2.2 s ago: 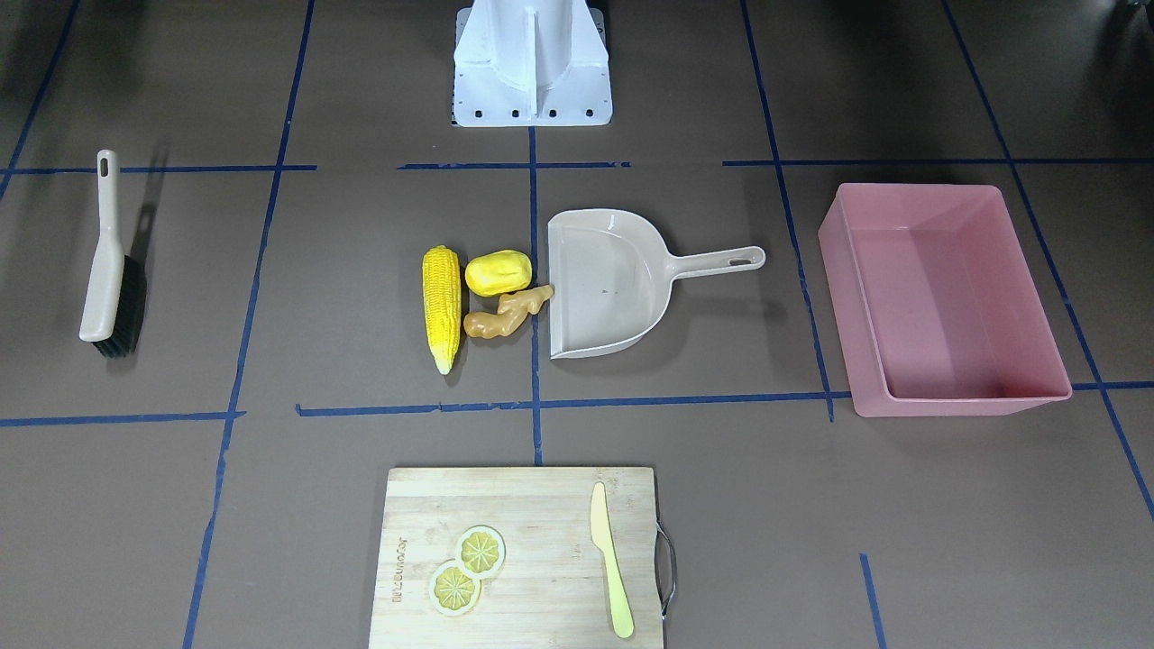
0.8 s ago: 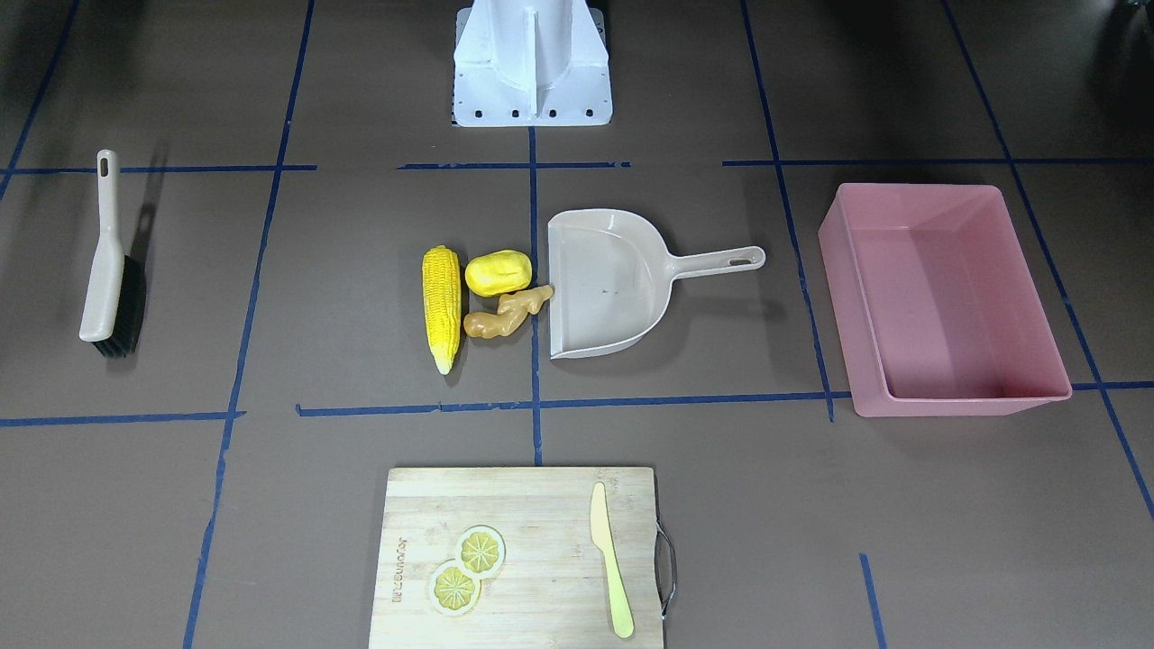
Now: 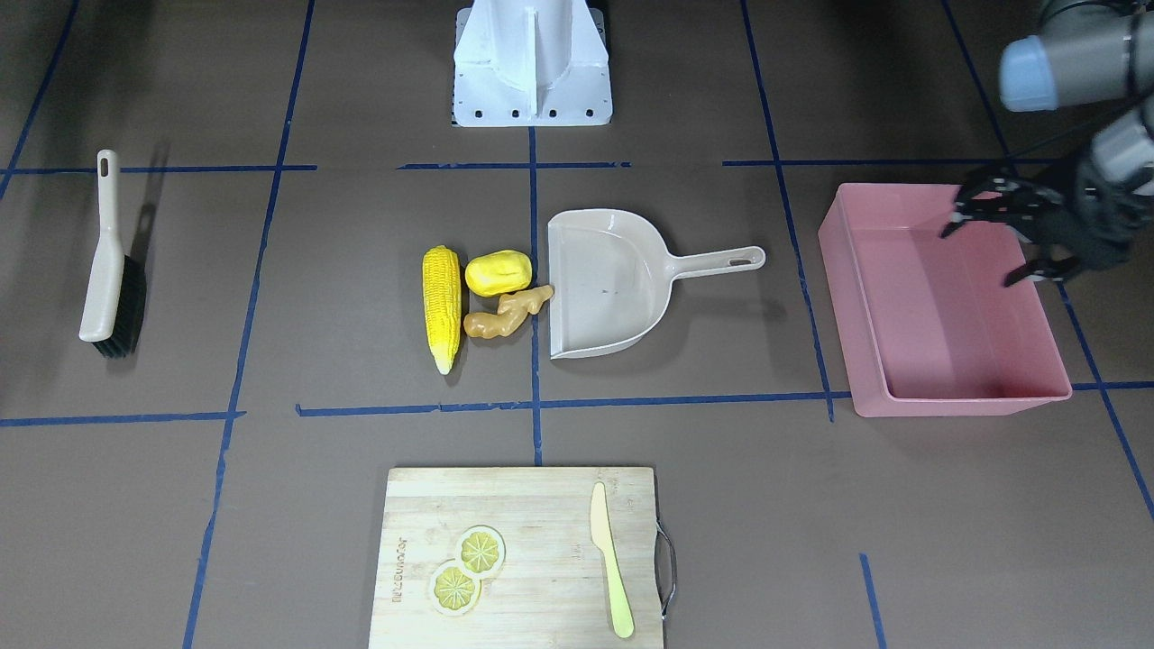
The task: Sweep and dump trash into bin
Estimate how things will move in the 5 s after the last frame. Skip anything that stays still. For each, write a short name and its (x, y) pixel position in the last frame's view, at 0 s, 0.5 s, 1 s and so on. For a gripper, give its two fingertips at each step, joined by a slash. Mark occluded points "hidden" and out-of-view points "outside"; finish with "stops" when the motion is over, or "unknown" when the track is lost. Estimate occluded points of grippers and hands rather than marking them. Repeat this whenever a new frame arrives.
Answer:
white brush with black bristles: (110, 274) (111, 274) (113, 274) (115, 274) (117, 274) (154, 271) (209, 272) (268, 273) (309, 273) (343, 271) (377, 269)
white dustpan: (618, 279) (618, 279) (618, 279) (618, 279) (618, 279) (618, 279) (618, 279) (618, 279) (616, 285) (612, 294) (608, 302)
robot's left gripper: (994, 284)/(936, 238) (845, 281)/(800, 225) (784, 287)/(742, 233) (771, 287)/(732, 233) (756, 283)/(719, 228) (735, 290)/(712, 235) (725, 288)/(713, 234) (709, 293)/(700, 244) (711, 298)/(705, 271) (710, 304)/(706, 286) (702, 305)/(699, 287)
robot's right gripper: outside (65, 208)/(1, 218) (125, 191)/(63, 201) (155, 196)/(96, 205) (150, 202)/(126, 204) (199, 195)/(183, 198) (243, 192)/(227, 197) (307, 194)/(291, 199) (351, 190)/(335, 194) (379, 187)/(362, 190) (393, 183)/(376, 186)

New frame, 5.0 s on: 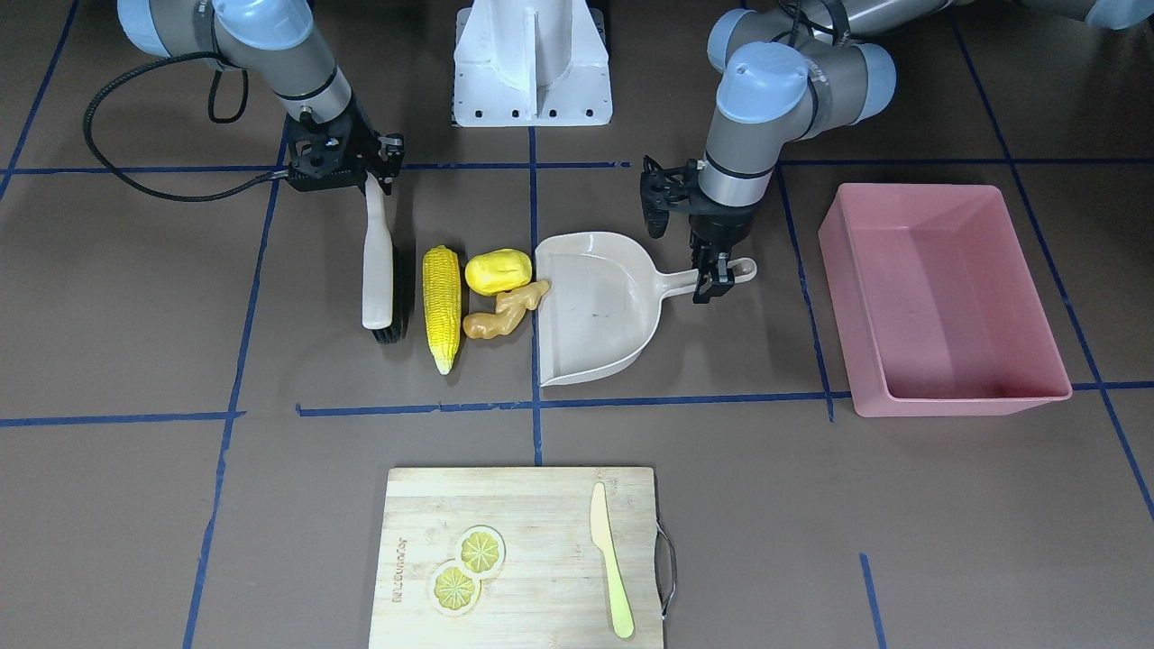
white brush with black bristles: (380, 269) (397, 270) (417, 268) (438, 266) (459, 264) (462, 265) (412, 260) (331, 257) (225, 255) (119, 253) (61, 252)
white dustpan: (608, 303) (588, 298) (567, 297) (546, 296) (525, 296) (519, 297) (508, 304) (577, 306) (709, 306) (842, 305) (964, 308)
yellow corn cob: (442, 306) (442, 306) (455, 305) (470, 303) (485, 301) (487, 303) (476, 308) (543, 308) (673, 305) (804, 301) (922, 303)
yellow lemon-like lump: (498, 272) (494, 269) (502, 269) (512, 269) (521, 269) (521, 270) (510, 274) (577, 274) (707, 270) (837, 267) (958, 270)
tan ginger root: (505, 312) (502, 310) (510, 314) (520, 318) (530, 322) (530, 324) (525, 328) (598, 331) (733, 333) (868, 334) (993, 340)
robot's left gripper: (701, 305)/(697, 287) (681, 302)/(678, 285) (637, 291)/(634, 274) (615, 294)/(612, 277) (611, 296)/(608, 279) (604, 297)/(601, 280) (598, 296)/(592, 280) (603, 298)/(595, 281) (722, 289)/(711, 270) (905, 279)/(892, 259) (1093, 298)/(1076, 276)
robot's right gripper: (394, 184)/(378, 186) (411, 189)/(395, 191) (435, 187)/(419, 189) (460, 183)/(444, 186) (474, 177)/(458, 181) (465, 179)/(448, 182) (431, 166)/(413, 168) (332, 172)/(313, 173) (201, 169)/(181, 171) (120, 160)/(99, 163) (102, 158)/(81, 161)

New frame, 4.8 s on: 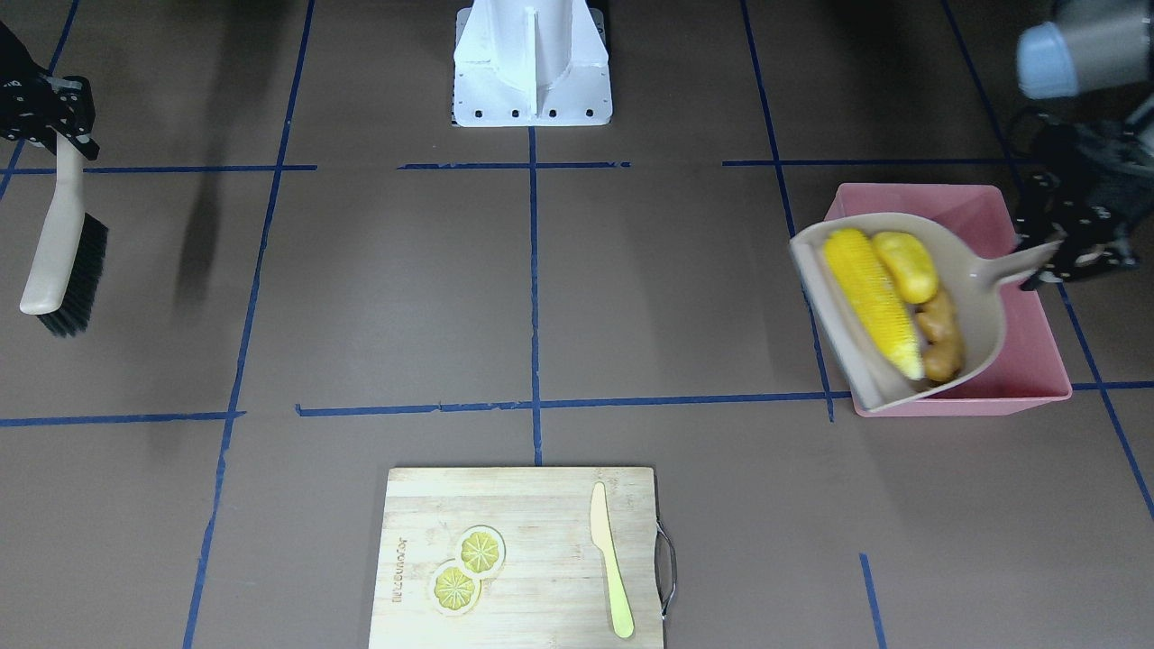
white dustpan: (912, 305) (1022, 313) (1064, 315) (1084, 312) (1090, 306) (1077, 312) (903, 305) (711, 291) (665, 280) (619, 269) (608, 268)
yellow corn cob: (873, 299) (977, 307) (962, 320) (926, 328) (888, 333) (879, 332) stops
yellow lemon-like lump: (905, 265) (1016, 275) (1040, 276) (1016, 268) (954, 251) (944, 252) stops
tan ginger root: (939, 335) (1054, 345) (1080, 337) (1048, 332) (965, 333) (947, 335) stops
robot's left gripper: (1012, 290)/(997, 270) outside/(1137, 283) outside outside outside outside (1001, 322)/(992, 298) (795, 299)/(792, 278) (702, 279)/(701, 260) (694, 276)/(693, 258) (703, 290)/(701, 251)

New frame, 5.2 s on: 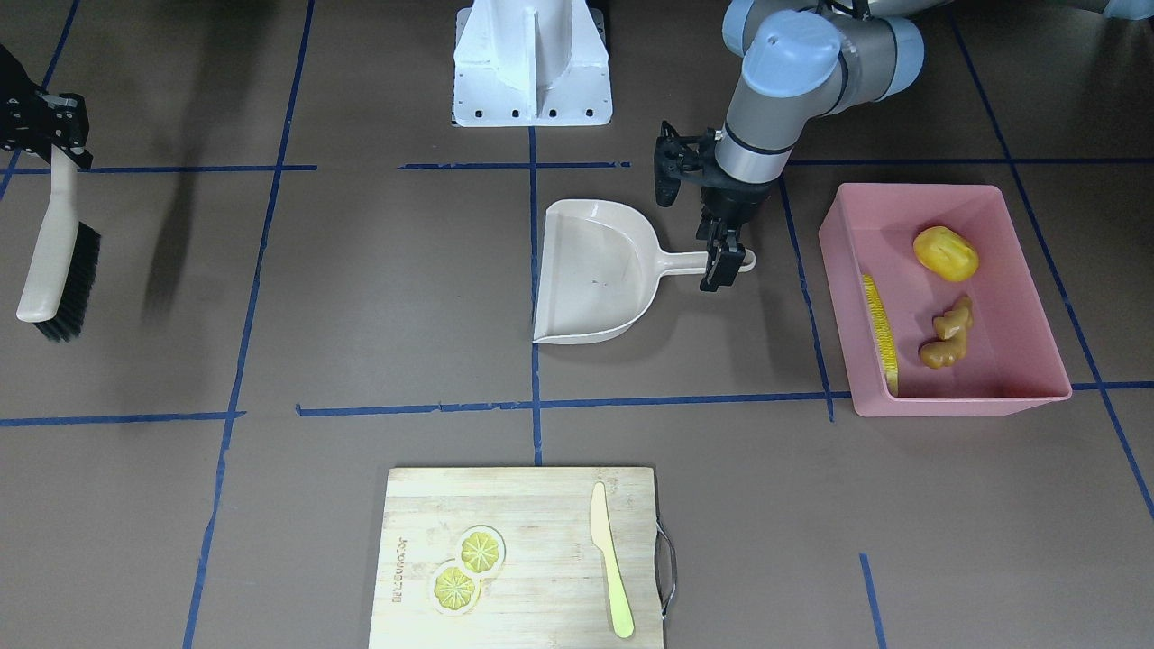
white brush with black bristles: (60, 258) (69, 263) (76, 277) (81, 284) stops
robot's left gripper: (715, 292)/(710, 241) (852, 291)/(827, 236) (981, 287)/(935, 231) (1002, 294)/(956, 238) (1014, 296)/(966, 240) (1089, 302)/(1028, 248) outside/(1150, 256) outside outside outside outside
robot's right gripper: (99, 168)/(79, 170) (108, 175)/(89, 176) (116, 201)/(98, 202) (115, 207)/(98, 209) (119, 206)/(95, 209) (121, 202)/(60, 208) (40, 202)/outside outside outside outside outside

